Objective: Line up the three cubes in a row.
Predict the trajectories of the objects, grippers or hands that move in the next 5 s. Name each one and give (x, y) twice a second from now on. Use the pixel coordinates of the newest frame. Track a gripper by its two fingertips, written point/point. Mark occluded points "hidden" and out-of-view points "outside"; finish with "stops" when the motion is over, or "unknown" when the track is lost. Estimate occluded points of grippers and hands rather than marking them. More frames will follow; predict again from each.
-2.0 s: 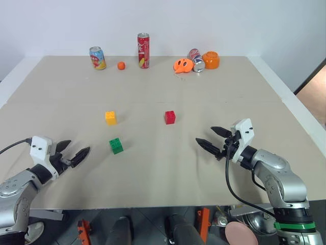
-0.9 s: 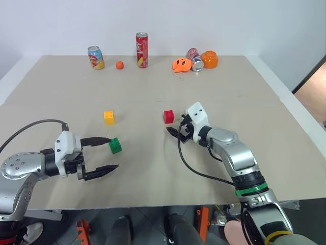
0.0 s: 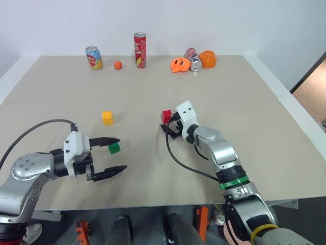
red cube: (167, 117) (167, 117) (167, 114) (171, 129) (170, 148) (170, 160) (167, 156) (164, 152) (161, 150) (162, 152) (161, 154)
green cube: (114, 146) (114, 146) (114, 146) (114, 146) (113, 146) (112, 146) (111, 146) (110, 145) (109, 145) (108, 147) (107, 149)
yellow cube: (107, 118) (107, 118) (107, 118) (108, 118) (107, 118) (106, 118) (105, 119) (104, 119) (103, 119) (102, 120) (100, 120)
left gripper: (121, 140)/(127, 166) (121, 141)/(128, 167) (121, 133)/(128, 161) (123, 140)/(128, 169) (118, 145)/(124, 173) (115, 146)/(122, 174) (116, 147)/(124, 175) (116, 148)/(125, 176) (115, 143)/(125, 169) (105, 128)/(119, 150) (93, 122)/(109, 141)
right gripper: (174, 114)/(160, 125) (170, 113)/(156, 123) (171, 111)/(164, 118) (172, 125)/(169, 136) (170, 142)/(170, 154) (169, 153)/(172, 167) (166, 149)/(169, 165) (164, 146)/(167, 163) (167, 140)/(172, 161) (175, 114)/(176, 134) (173, 96)/(170, 118)

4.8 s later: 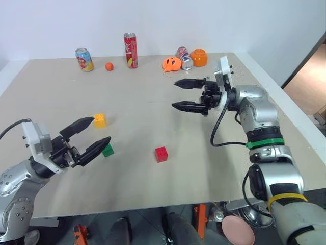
red cube: (161, 154) (162, 154) (162, 154) (162, 154) (162, 154) (166, 154) (168, 153) stops
green cube: (107, 149) (108, 148) (108, 148) (108, 148) (106, 148) (123, 151) (143, 153) (145, 153) stops
yellow cube: (100, 120) (101, 120) (102, 119) (102, 119) (102, 120) (105, 119) (109, 118) stops
left gripper: (94, 118)/(111, 137) (91, 128)/(105, 146) (94, 136)/(105, 153) (106, 137)/(115, 153) (108, 143)/(113, 155) (125, 148)/(128, 158) (144, 149)/(147, 160) (145, 150)/(148, 161) stops
right gripper: (174, 84)/(171, 105) (172, 114)/(168, 137) (173, 138)/(168, 162) (178, 136)/(171, 160) (179, 134)/(171, 158) (189, 134)/(180, 156) (198, 139)/(187, 161) (201, 146)/(190, 168) (204, 153)/(193, 175) stops

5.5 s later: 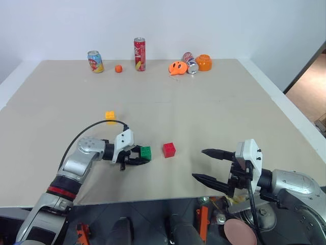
yellow cube: (111, 117) (110, 118) (108, 119) (109, 118) (110, 117) (110, 116) (110, 117) (112, 117) (116, 117) (109, 133) (118, 148)
left gripper: (146, 149)/(150, 161) (131, 145)/(133, 161) (111, 143)/(113, 161) (98, 136)/(106, 151) (95, 126)/(109, 136) (99, 118)/(115, 125) (106, 114)/(122, 120) (110, 112)/(124, 117) (114, 110)/(125, 114) (118, 128)/(120, 137) (129, 143)/(128, 153)
right gripper: (201, 151)/(192, 174) (201, 146)/(192, 169) (200, 139)/(192, 162) (186, 120)/(177, 143) (173, 105)/(162, 128) (172, 107)/(161, 130) (172, 107)/(161, 130) (172, 108)/(161, 130) (172, 108)/(161, 130) (178, 125)/(172, 152) (183, 135)/(180, 163)

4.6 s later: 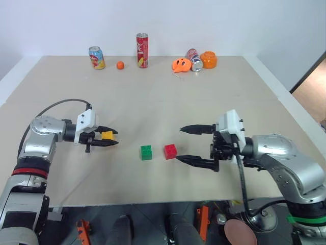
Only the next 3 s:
yellow cube: (107, 137) (121, 150) (119, 154) stops
left gripper: (118, 133)/(119, 142) (131, 145)/(130, 156) (130, 149)/(129, 160) (127, 150)/(127, 161) (127, 149)/(127, 161) (130, 146)/(130, 163) (132, 140)/(131, 162)
right gripper: (179, 130)/(175, 157) (184, 136)/(181, 164) (185, 135)/(182, 164) (187, 137)/(184, 165) (188, 137)/(185, 165) (189, 136)/(185, 164) (189, 135)/(185, 162)

